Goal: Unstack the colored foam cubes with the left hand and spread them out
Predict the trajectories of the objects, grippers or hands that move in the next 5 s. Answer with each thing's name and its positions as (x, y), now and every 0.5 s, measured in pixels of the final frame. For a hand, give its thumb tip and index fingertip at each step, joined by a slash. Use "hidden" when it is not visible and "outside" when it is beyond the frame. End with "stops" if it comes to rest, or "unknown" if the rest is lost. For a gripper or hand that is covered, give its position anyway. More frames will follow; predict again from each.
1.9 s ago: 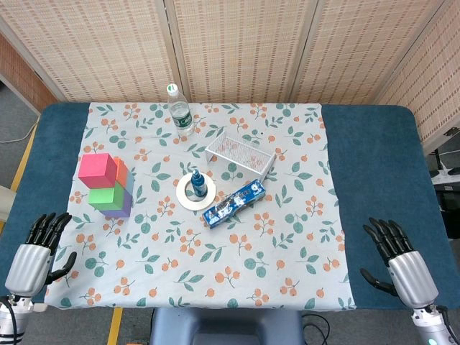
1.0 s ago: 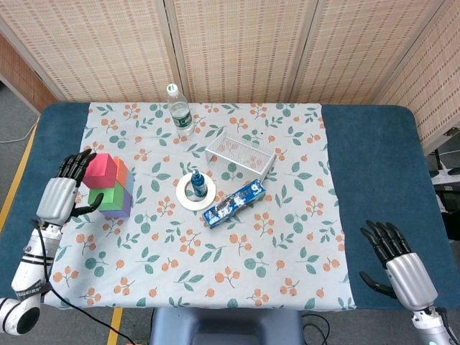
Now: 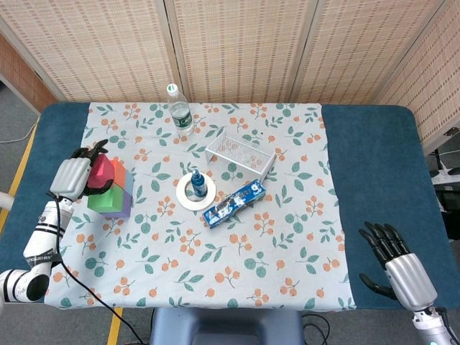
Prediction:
pink foam cube: (96, 171) (116, 184) (156, 220) (185, 242) (190, 244) stops
left robot hand: (112, 180)/(108, 140) (130, 196)/(129, 153) (168, 234)/(175, 193) (193, 255)/(205, 217) (174, 240)/(182, 201) (132, 225)/(133, 185) (113, 217)/(112, 178) (112, 212)/(111, 174) (111, 210)/(109, 173) (110, 209)/(109, 175) (111, 212)/(108, 184)
right robot hand: (360, 274)/(359, 229) (357, 277)/(355, 232) (355, 279)/(353, 234) stops

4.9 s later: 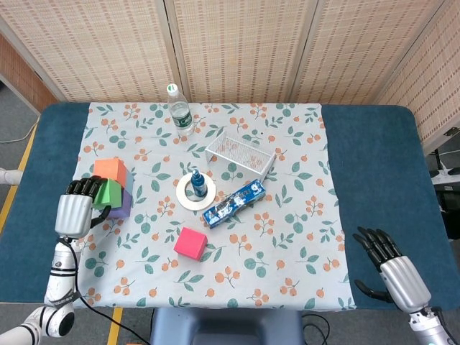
green foam cube: (104, 193) (114, 220) (137, 264) (141, 266) stops
orange foam cube: (109, 174) (109, 174) (109, 174) (109, 174) (109, 174) (109, 174) (110, 174) (123, 166) (145, 156) (166, 165) (167, 165)
left robot hand: (109, 206)/(106, 179) (116, 234)/(116, 206) (136, 278)/(142, 247) (129, 269)/(133, 230) (107, 219)/(106, 180) (105, 192)/(105, 155) (114, 188)/(114, 151) (128, 178)/(127, 140) (150, 168)/(150, 132) (170, 177)/(175, 143) (171, 185)/(177, 149)
right robot hand: (354, 280)/(352, 234) (354, 281)/(352, 235) (351, 285)/(349, 240) (351, 287)/(349, 240) (352, 288)/(348, 242) (352, 288)/(347, 243) (352, 288)/(348, 243) (352, 287)/(347, 242) (351, 286)/(347, 241) (354, 286)/(350, 240) (351, 290)/(346, 244)

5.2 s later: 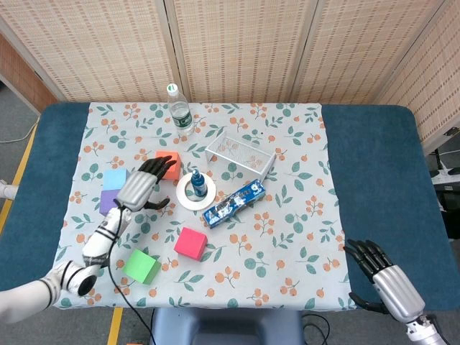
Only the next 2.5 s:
purple foam cube: (116, 203) (116, 203) (116, 203) (116, 203) (139, 201) (159, 197)
left robot hand: (169, 200)/(176, 161) (124, 222)/(129, 183) (92, 235)/(93, 196) (100, 233)/(102, 196) (133, 231)/(139, 194) (154, 224)/(163, 188)

